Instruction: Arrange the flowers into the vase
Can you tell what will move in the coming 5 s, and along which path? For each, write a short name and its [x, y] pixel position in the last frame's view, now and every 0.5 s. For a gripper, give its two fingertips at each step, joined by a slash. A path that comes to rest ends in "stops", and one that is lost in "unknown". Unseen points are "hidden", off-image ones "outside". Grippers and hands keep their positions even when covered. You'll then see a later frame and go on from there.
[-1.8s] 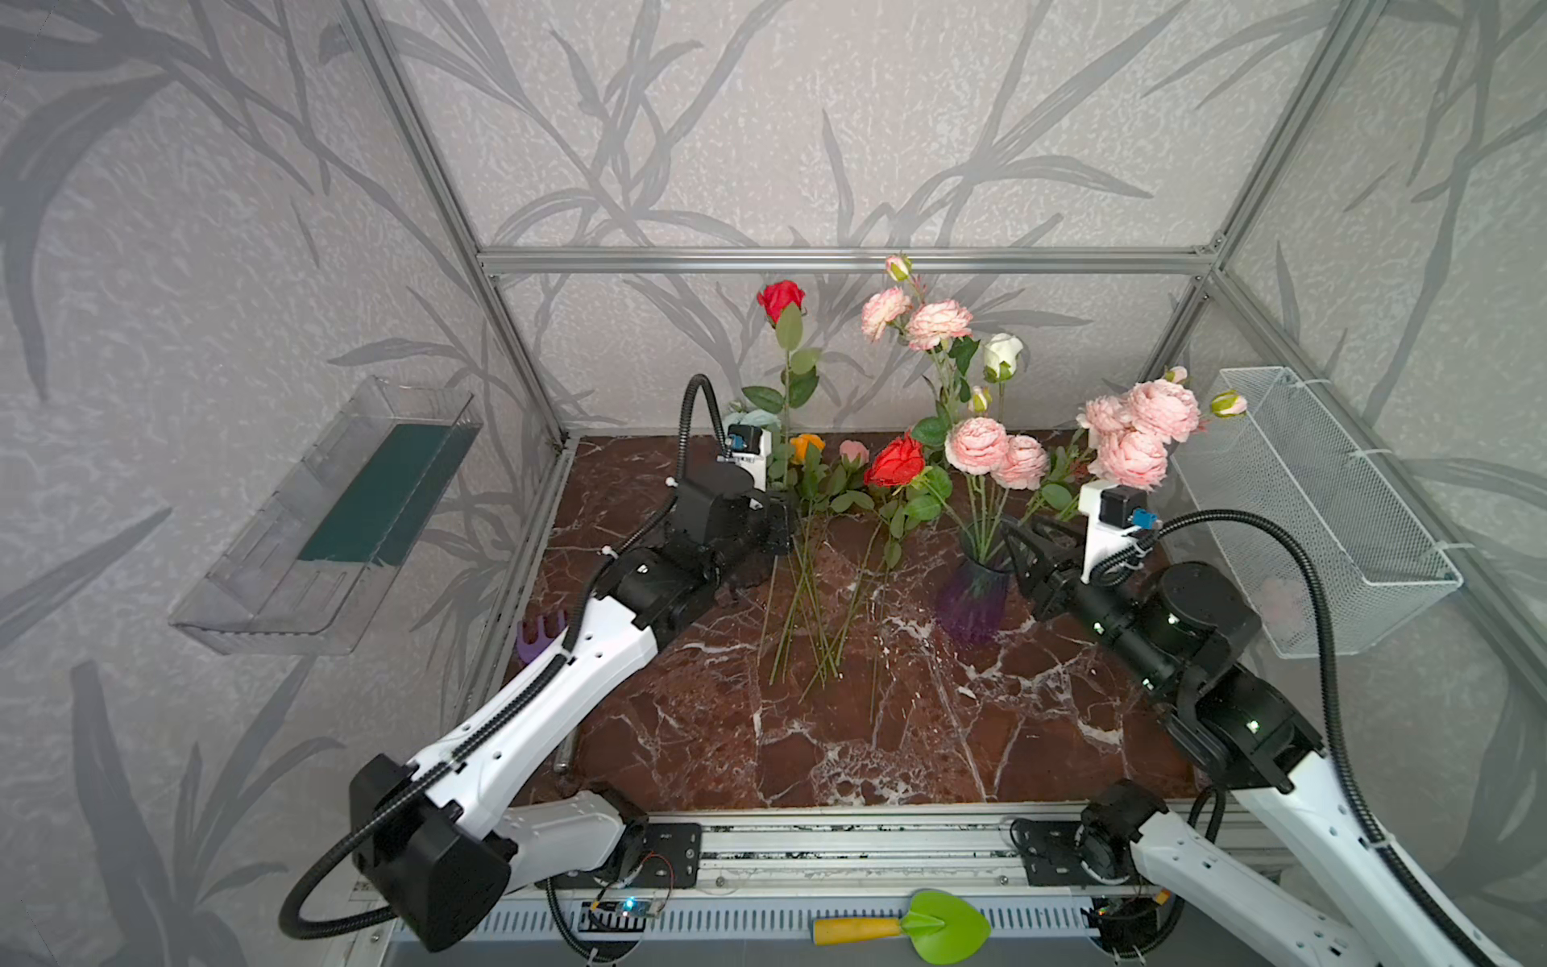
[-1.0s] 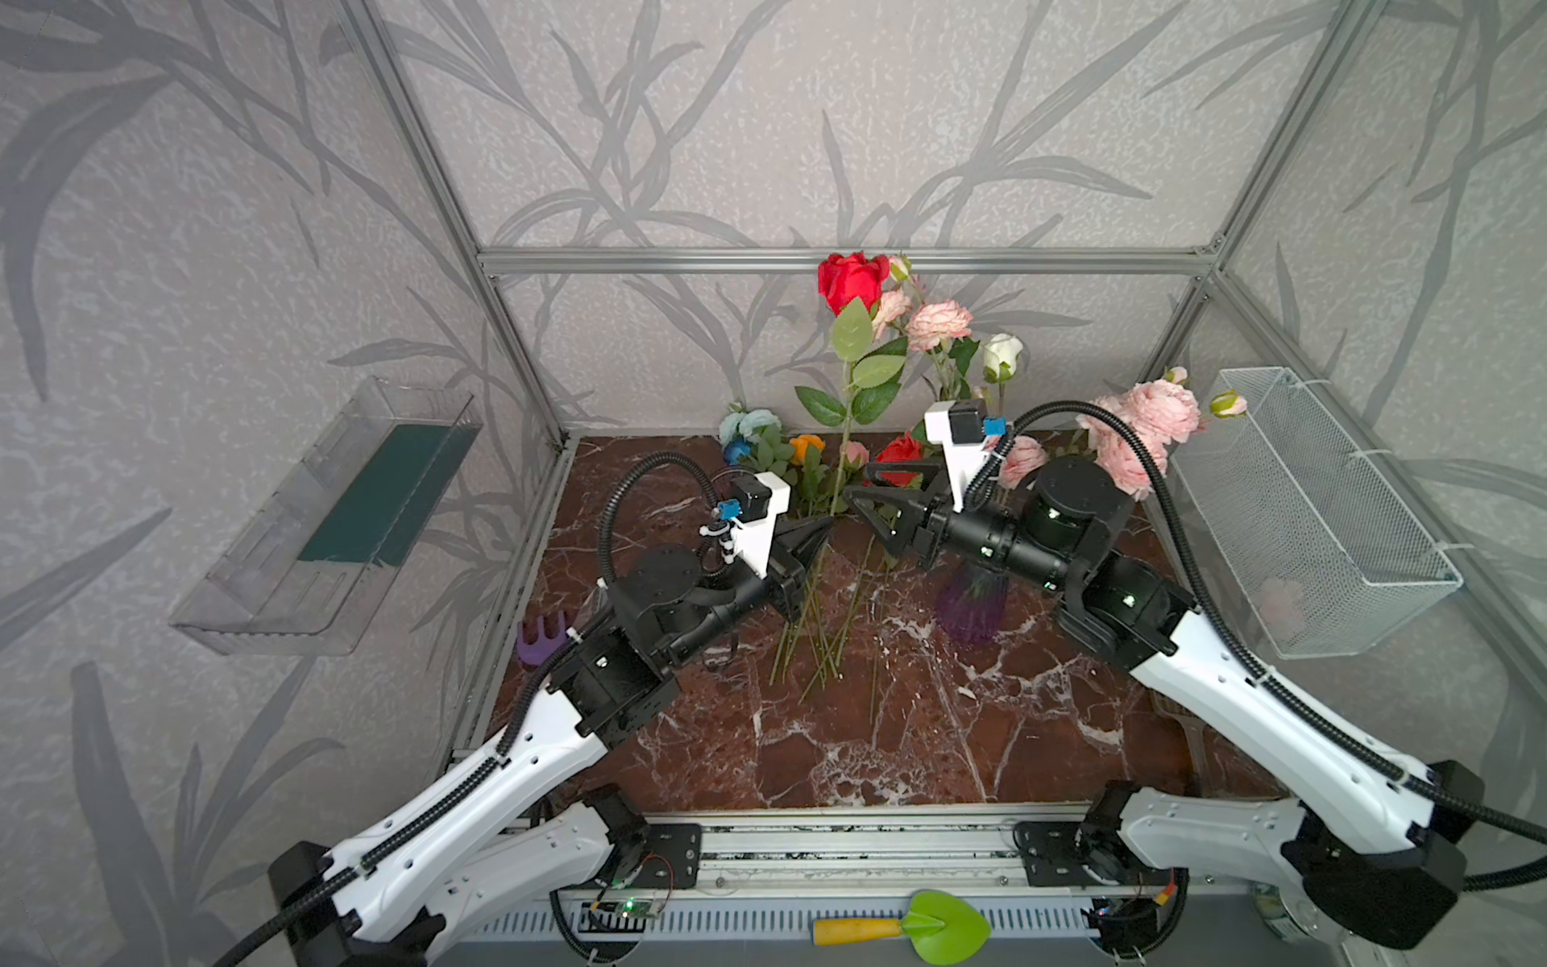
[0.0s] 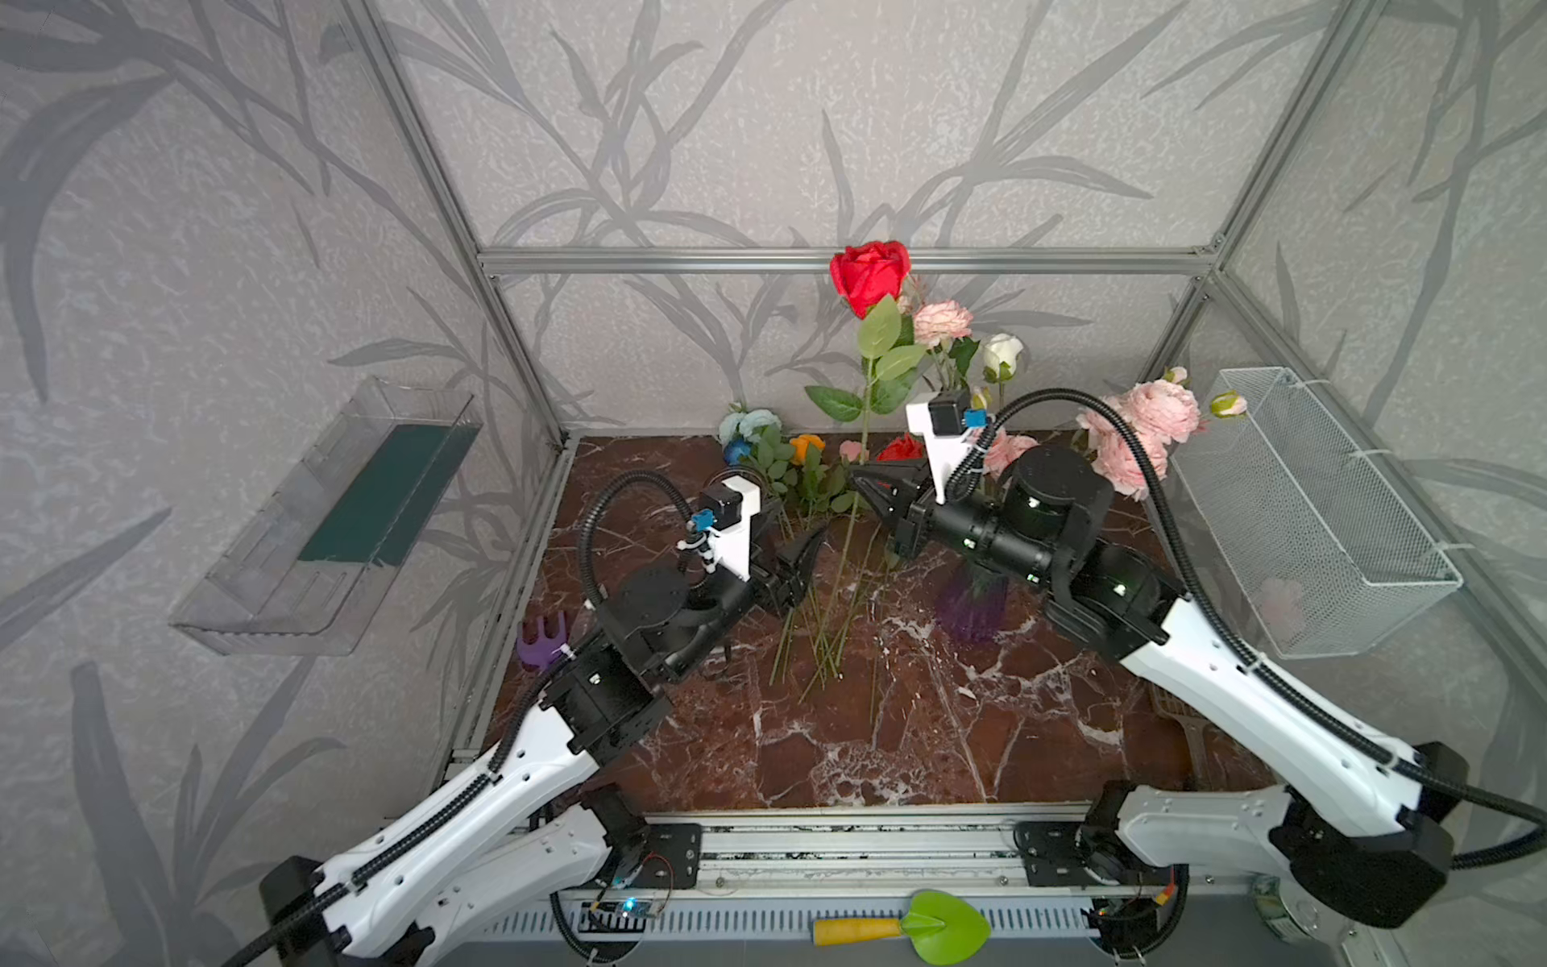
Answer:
large red rose: [870, 377] [1095, 285] [1062, 341] [1030, 397] [1019, 434] [1020, 445] [1020, 445] [1020, 441] [1017, 440] stops
left gripper: [783, 510]/[827, 529] [732, 491]/[776, 500] [734, 489]/[778, 499] [736, 488]/[780, 498] [737, 488]/[781, 498] [748, 496]/[790, 506] [759, 505]/[802, 515] stops
right gripper: [851, 474]/[858, 467] [1044, 384]/[1054, 377] [1032, 450]/[1042, 443] [1020, 492]/[1030, 485] [1022, 496]/[1044, 487] [1057, 527]/[1085, 512] [1057, 564]/[1076, 540] [1020, 563]/[1035, 536] [1015, 557]/[1027, 537] [1018, 549]/[1028, 535] [1024, 537]/[1034, 525]

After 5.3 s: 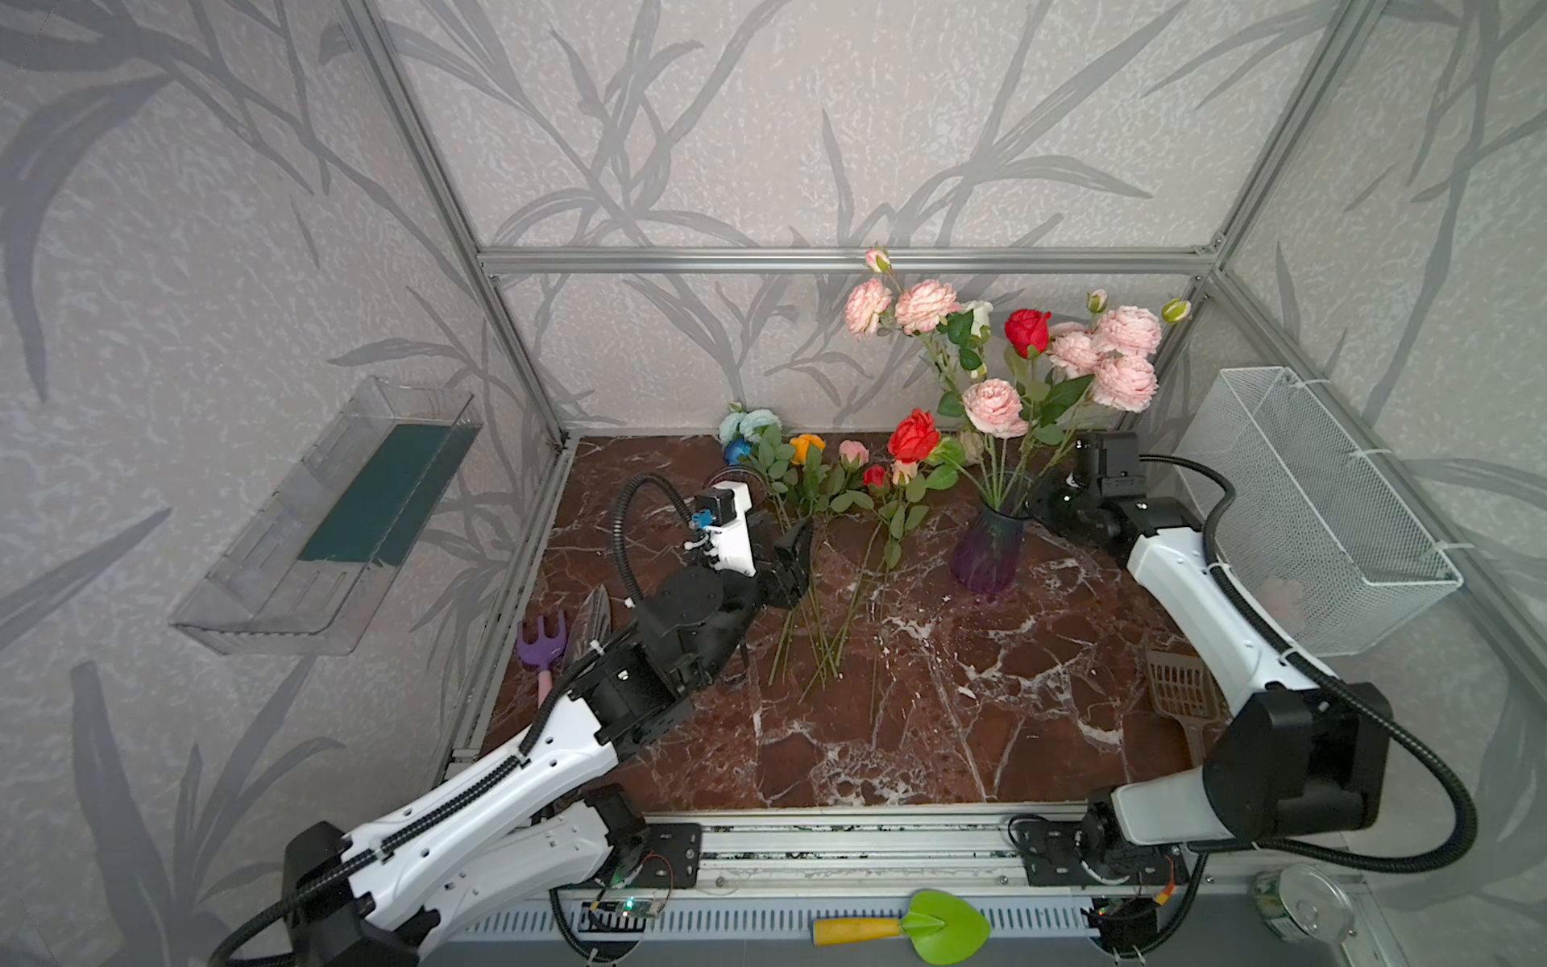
large red rose: [1020, 399] [1042, 364] [1054, 351] stops
purple glass vase with bouquet: [991, 542] [1010, 502] [1020, 488] stops
orange-yellow rose: [803, 517] [803, 517] [803, 517] [803, 517] [803, 517] [803, 517] [803, 517] [803, 517] [804, 517] [811, 514] [830, 499]
left gripper: [766, 508]/[810, 517] [766, 508]/[810, 517] [767, 508]/[810, 517] [768, 508]/[812, 517] [766, 507]/[809, 516] [757, 503]/[800, 513] [696, 480]/[729, 483] [676, 470]/[701, 473] [687, 468]/[713, 470] [703, 471]/[727, 474] [726, 473]/[748, 481]
right gripper: [1022, 503]/[1032, 491] [1040, 463]/[1050, 451] [1050, 448]/[1059, 436] [1055, 446]/[1064, 434] [1067, 451]/[1082, 432] [1075, 462]/[1097, 434] [949, 503]/[971, 486] [827, 545]/[838, 522] [798, 541]/[810, 526] [809, 528]/[817, 523] [832, 523]/[839, 518]

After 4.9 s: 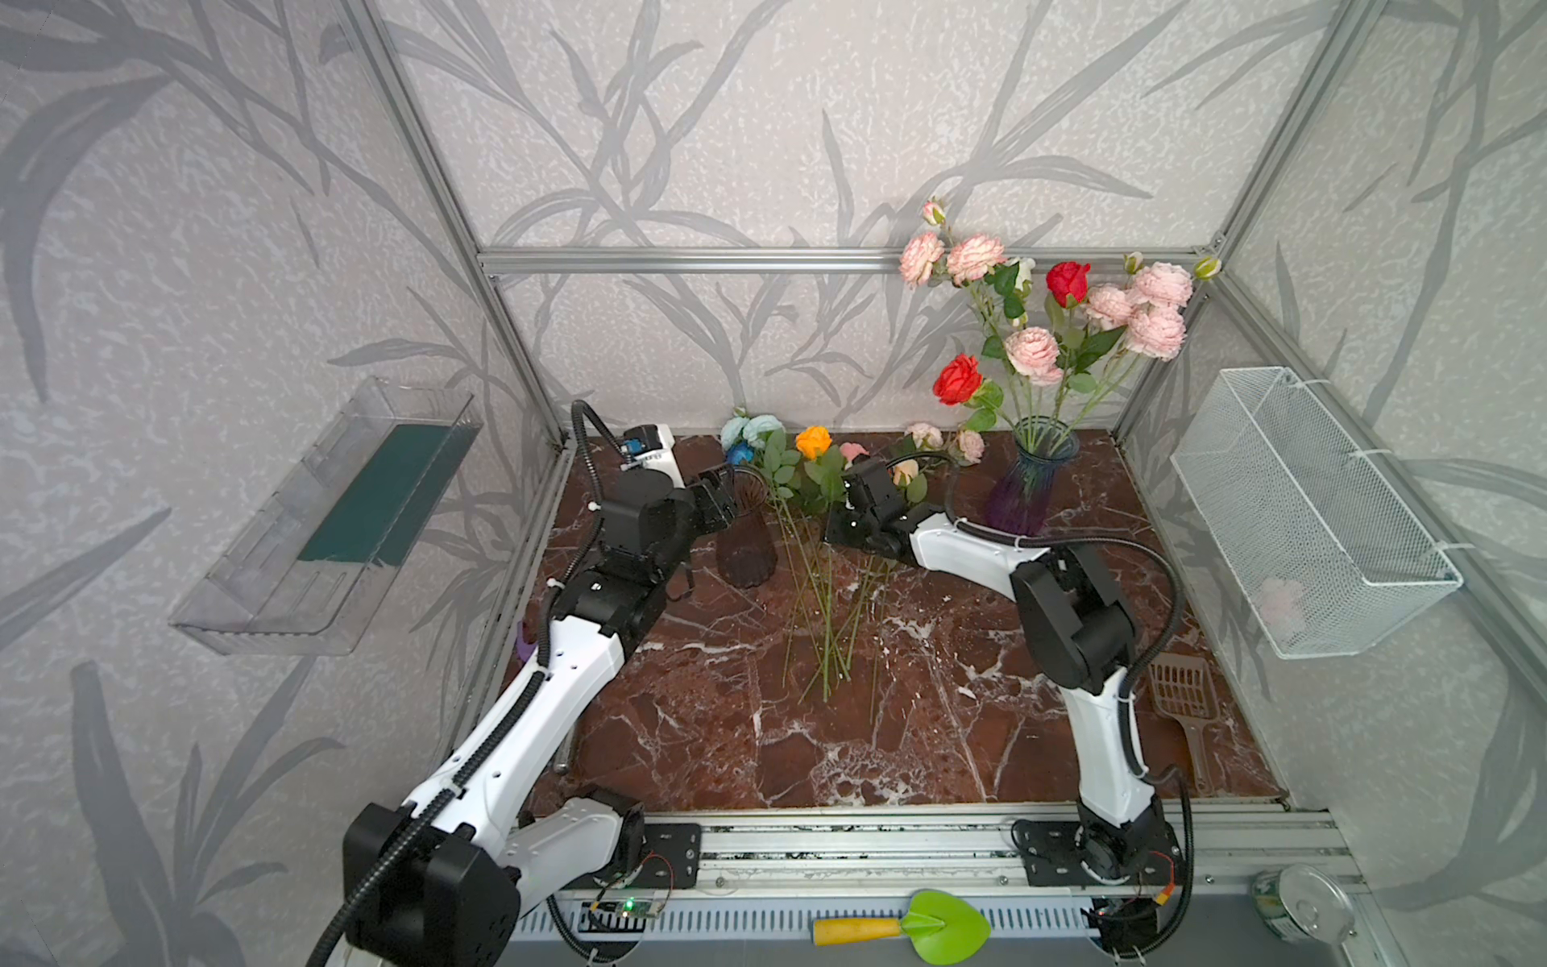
orange-yellow rose: [819, 510] [858, 469] [868, 435] [843, 419] [754, 335] [723, 273] [726, 331] [726, 382] stops
left gripper: [708, 471]/[732, 476] [776, 479]/[793, 496] [853, 506]/[858, 524] [846, 509]/[848, 518] [769, 447]/[777, 453] [721, 422]/[733, 424] [723, 451]/[735, 453] [723, 476]/[737, 479] [706, 474]/[731, 478] [682, 478]/[713, 478] [707, 486]/[739, 489]
right gripper: [822, 529]/[829, 525] [861, 505]/[868, 498] [861, 470]/[870, 459] [862, 477]/[877, 460] [876, 489]/[904, 470] [862, 523]/[886, 508] [822, 538]/[842, 521] [788, 552]/[805, 532] [792, 552]/[807, 534] [799, 537]/[806, 532] [809, 530]/[816, 525]

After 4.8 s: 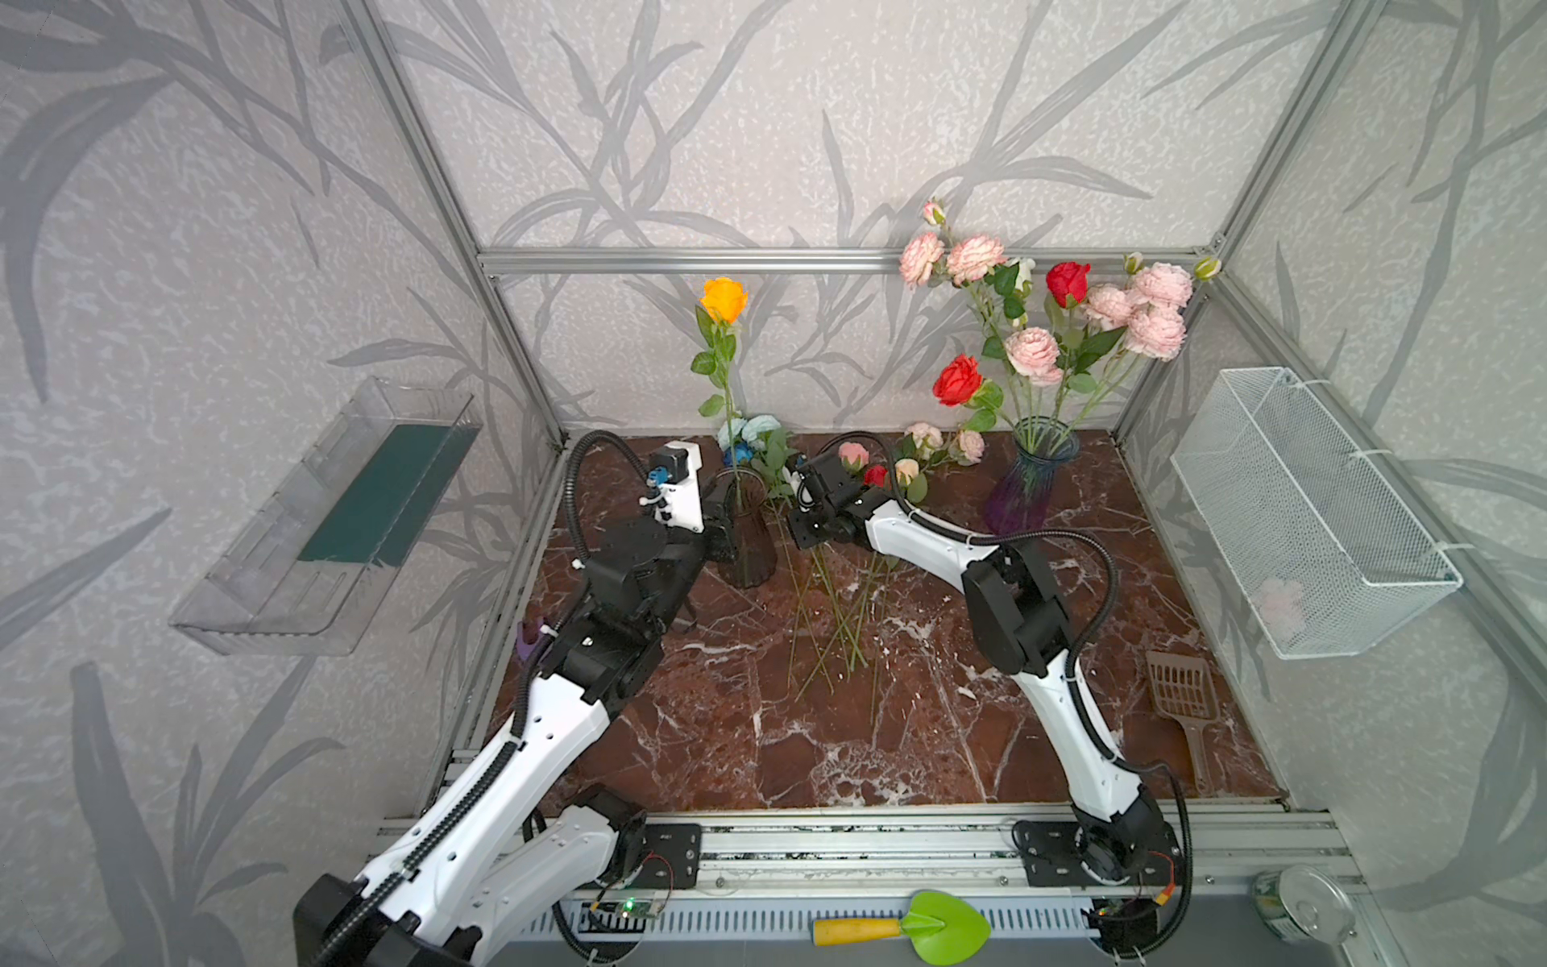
light blue peony stem: [778, 479] [815, 468] [847, 453] [861, 391] [813, 395] [794, 404] [789, 405] [701, 288] [677, 192] [693, 196] [671, 146]
left gripper: [703, 486]/[735, 488] [713, 486]/[746, 491] [723, 487]/[758, 494] [758, 494]/[794, 507] [795, 499]/[824, 518] [814, 508]/[826, 520] [819, 511]/[824, 518] [764, 427]/[772, 435] [722, 372]/[734, 378] [722, 368]/[734, 373] [711, 300]/[723, 305]
right gripper: [795, 529]/[803, 525] [829, 531]/[836, 526] [857, 532]/[864, 526] [856, 499]/[863, 492] [834, 529]/[842, 524] [824, 546]/[831, 539] [813, 556]/[829, 539] [849, 554]/[873, 528] [890, 534]/[918, 511] stops

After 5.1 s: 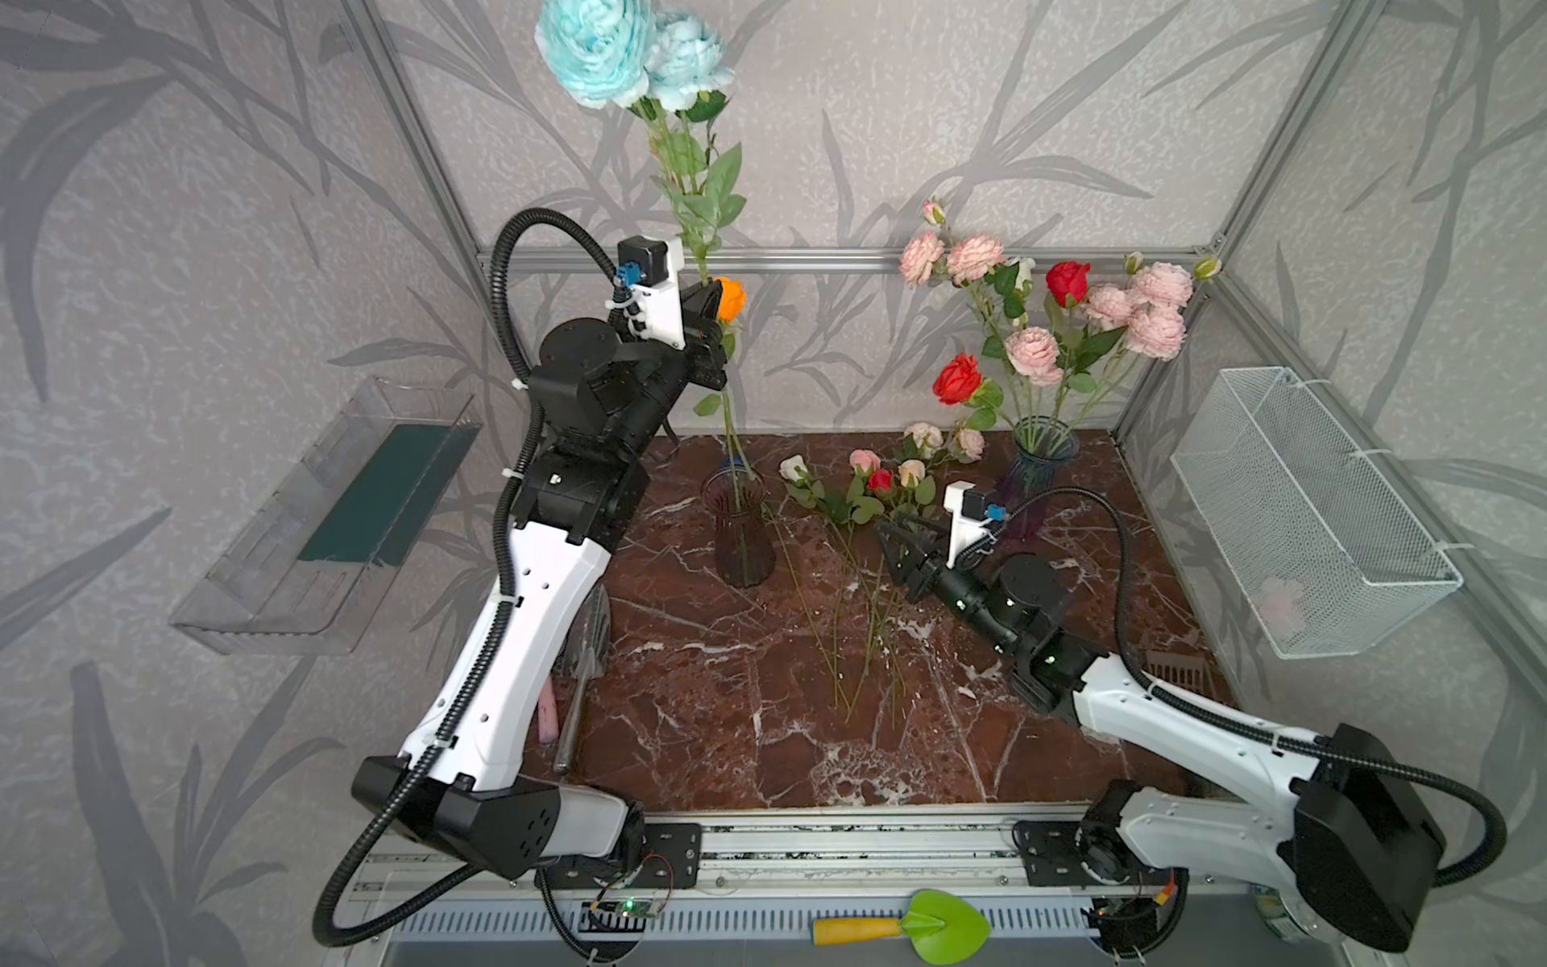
light blue peony stem: [665, 133] [716, 245] [743, 334] [772, 334] [759, 329] stops
dark blue rose: [778, 539] [778, 539] [778, 539] [778, 539] [778, 539] [797, 533] [825, 475] [859, 445] [838, 438] [813, 438] [733, 365]
left gripper: [708, 283]/[720, 288] [725, 387]/[737, 391] [732, 455]/[747, 458] [720, 459]/[747, 463] [689, 455]/[722, 460] [692, 465]/[730, 470] [736, 473]/[776, 484] [803, 484]/[826, 501] [834, 493]/[842, 506] [831, 493]/[835, 502] [771, 430]/[778, 436]
right gripper: [877, 532]/[906, 515] [865, 535]/[892, 518] [811, 552]/[832, 537] [791, 579]/[812, 565] [790, 574]/[806, 564] [809, 569]/[818, 563] [844, 541]/[851, 534] [868, 528]/[876, 521] [850, 532]/[857, 526] [825, 542]/[841, 529] [842, 546]/[868, 526]

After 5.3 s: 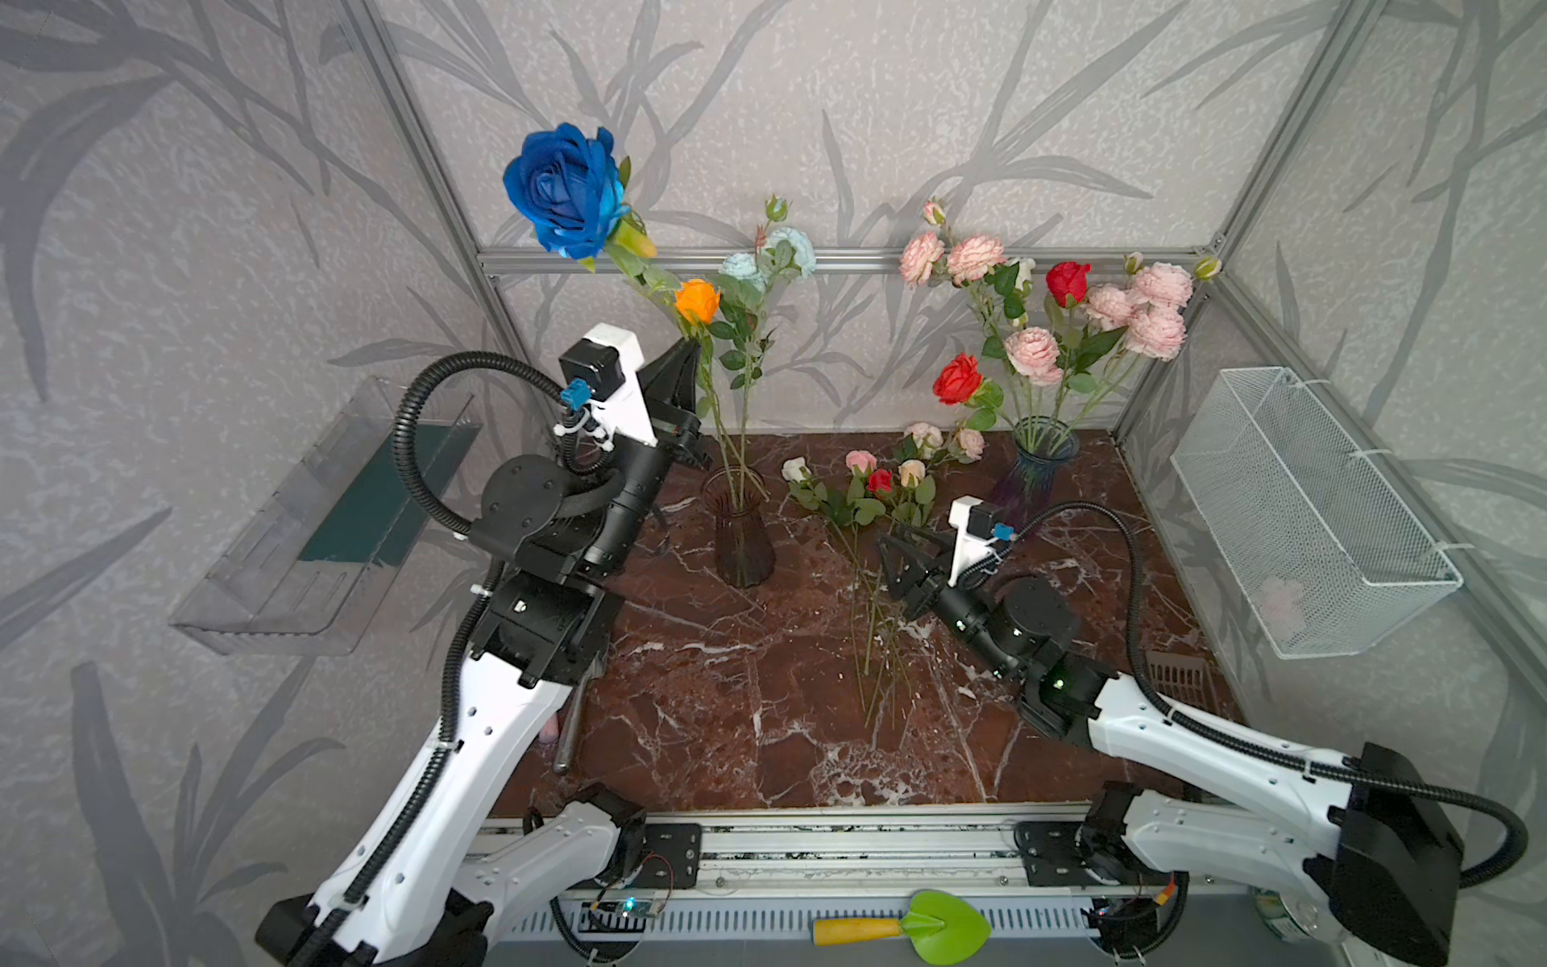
dark blue rose: [616, 261] [689, 271] [733, 371] [752, 379] stops
small red rose: [894, 551] [894, 551] [894, 551] [894, 551] [894, 551] [894, 551] [894, 554] [894, 535] [891, 477] [864, 435] [844, 428]
left gripper: [689, 338]/[699, 343] [713, 377]/[725, 382] [727, 442]/[739, 444] [709, 456]/[731, 460] [701, 465]/[730, 471] [718, 477]/[748, 486] [725, 479]/[757, 486] [738, 481]/[767, 488] [774, 490]/[800, 497] [852, 532]/[866, 545] [865, 546]/[875, 558]
right gripper: [875, 546]/[904, 525] [894, 542]/[926, 522] [900, 544]/[930, 524] [900, 551]/[928, 533] [890, 572]/[914, 556] [886, 592]/[906, 577] [904, 585]/[919, 576] [909, 571]/[916, 566] [907, 536]/[915, 529] [881, 506]/[889, 498] [861, 503]/[870, 496]

